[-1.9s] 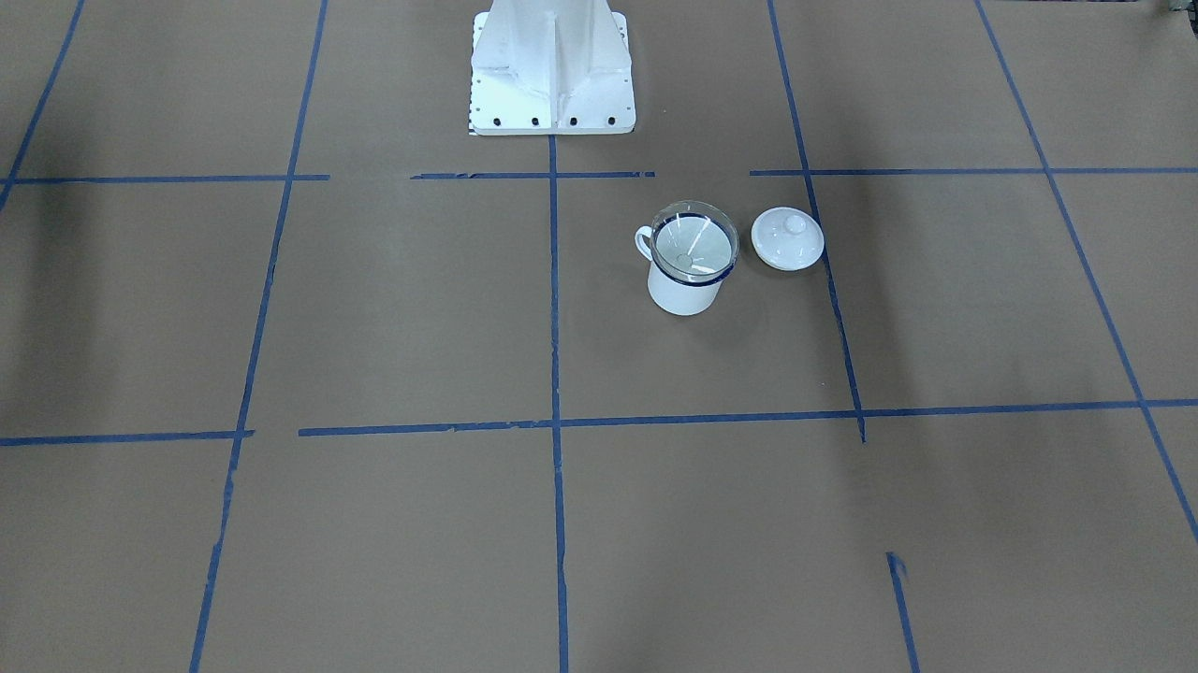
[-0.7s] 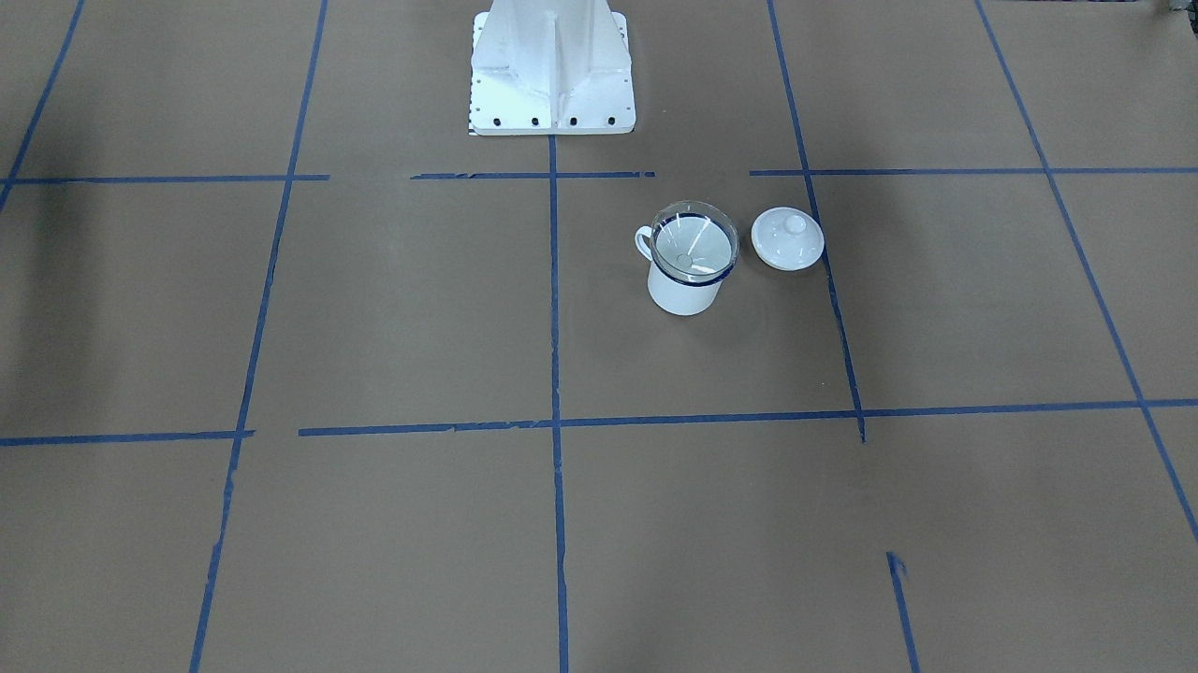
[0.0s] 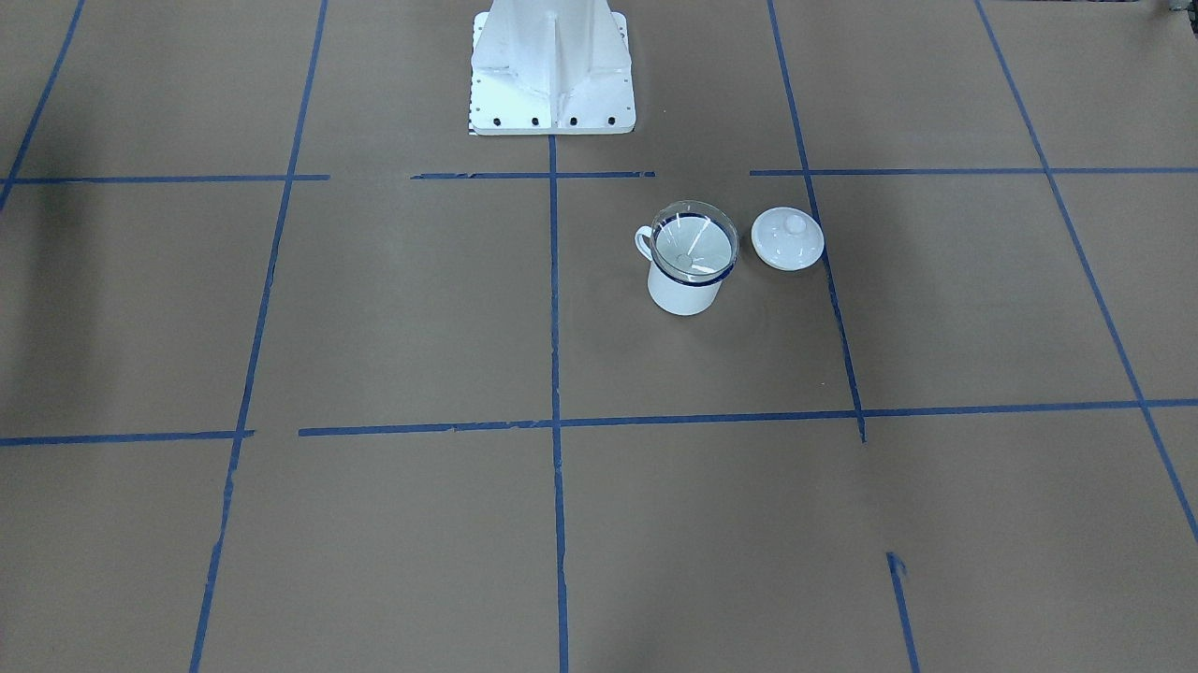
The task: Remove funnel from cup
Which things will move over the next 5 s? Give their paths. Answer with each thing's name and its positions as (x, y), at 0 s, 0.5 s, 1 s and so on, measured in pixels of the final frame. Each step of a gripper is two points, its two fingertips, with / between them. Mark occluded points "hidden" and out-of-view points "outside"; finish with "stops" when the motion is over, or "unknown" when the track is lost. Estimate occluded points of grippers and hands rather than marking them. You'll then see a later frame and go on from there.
clear plastic funnel: (693, 250) (693, 250) (693, 250) (693, 250) (693, 250) (693, 250) (697, 247) (706, 240) (716, 289) (728, 377) (740, 465)
robot's left gripper: outside outside/(1155, 287) (984, 301)/(904, 289) (769, 246)/(695, 246) (704, 238)/(637, 237) (686, 249)/(629, 248) (659, 250)/(646, 249) (658, 239)/(656, 239) (699, 211)/(696, 211) (700, 314)/(697, 315) (732, 461)/(731, 462)

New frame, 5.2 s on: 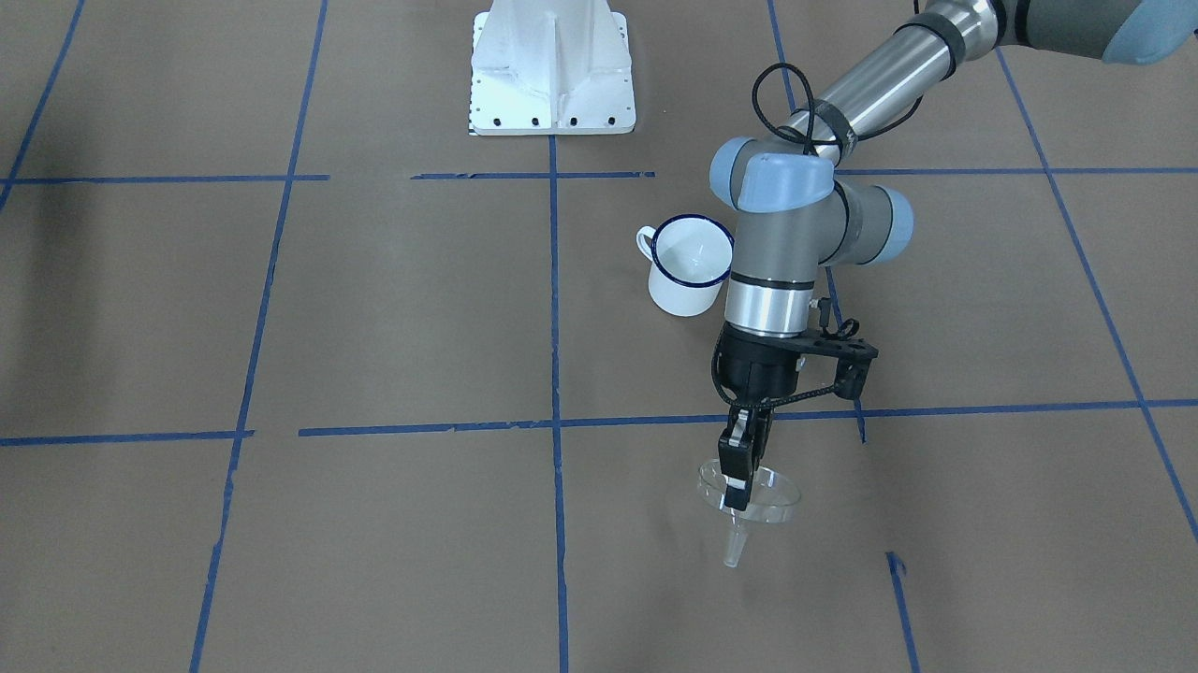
clear plastic funnel: (745, 503) (741, 521) (737, 539) (735, 548) stops
robot's left gripper: (738, 506)/(737, 508) (748, 539)/(747, 540) (754, 533)/(745, 548) (770, 503)/(740, 526) (805, 360)/(744, 369) (884, 248)/(813, 244) (870, 221)/(805, 216) (842, 226)/(782, 223) (829, 230)/(776, 227) (818, 231)/(773, 228) (816, 231)/(775, 229)

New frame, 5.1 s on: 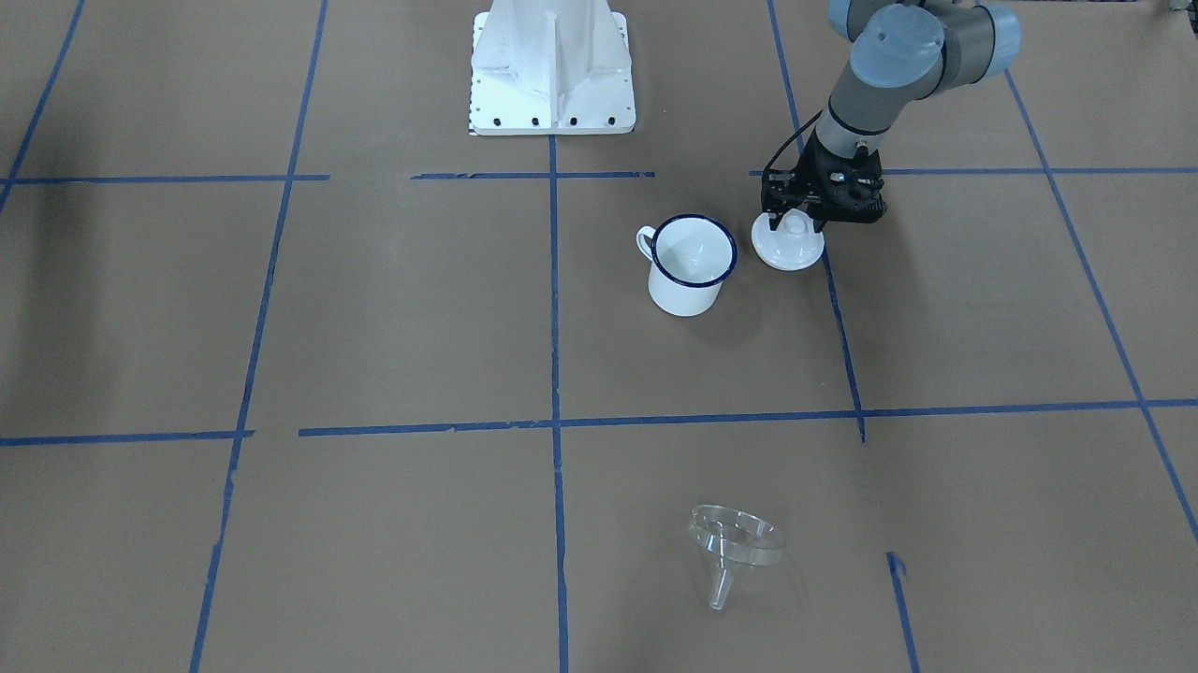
white round lid: (788, 237) (785, 239) (784, 231) (789, 206) (789, 188) (756, 205) (724, 222) (696, 238) stops
robot's left gripper: (815, 232)/(775, 229) (809, 233)/(775, 231) (803, 234)/(781, 232) (823, 213)/(799, 211) (801, 174)/(774, 172) (747, 214)/(720, 214) (724, 232)/(698, 233) (717, 229)/(691, 229) (715, 229)/(690, 229) (713, 236)/(688, 236) (712, 241)/(687, 241)

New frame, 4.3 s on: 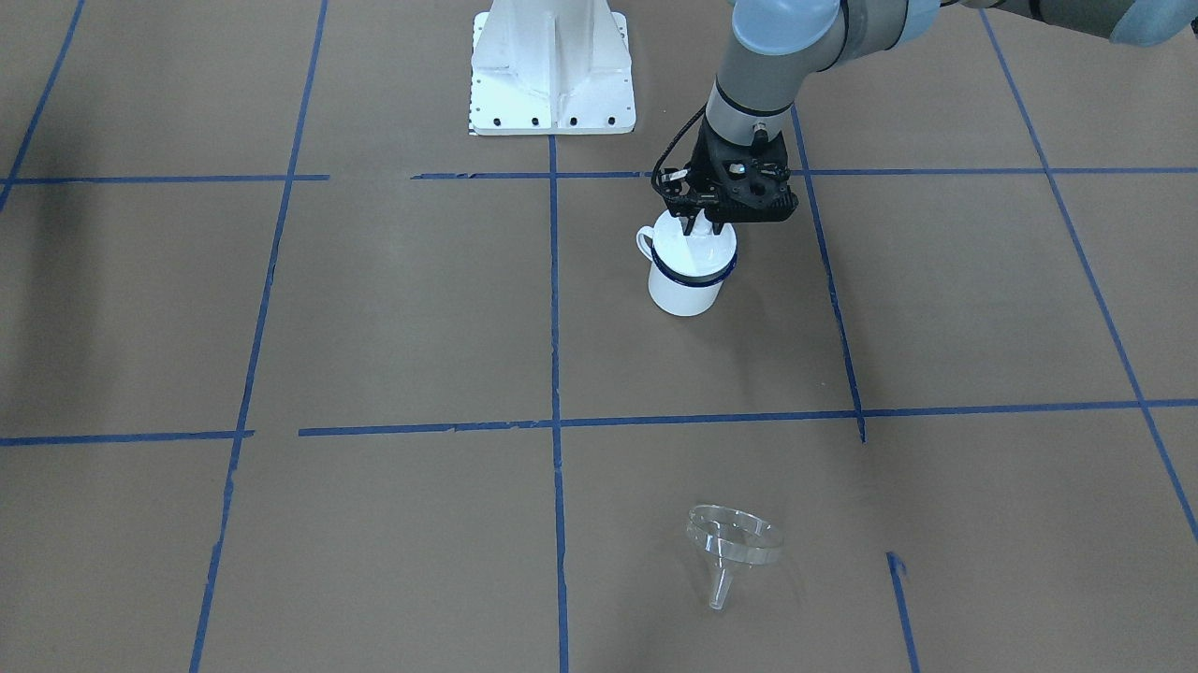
robot's left gripper: (714, 232)/(689, 232) (712, 239)/(687, 240) (712, 241)/(687, 242) (734, 235)/(672, 235) (841, 262)/(766, 249) (1074, 270)/(997, 251) outside/(1166, 242) outside outside stops

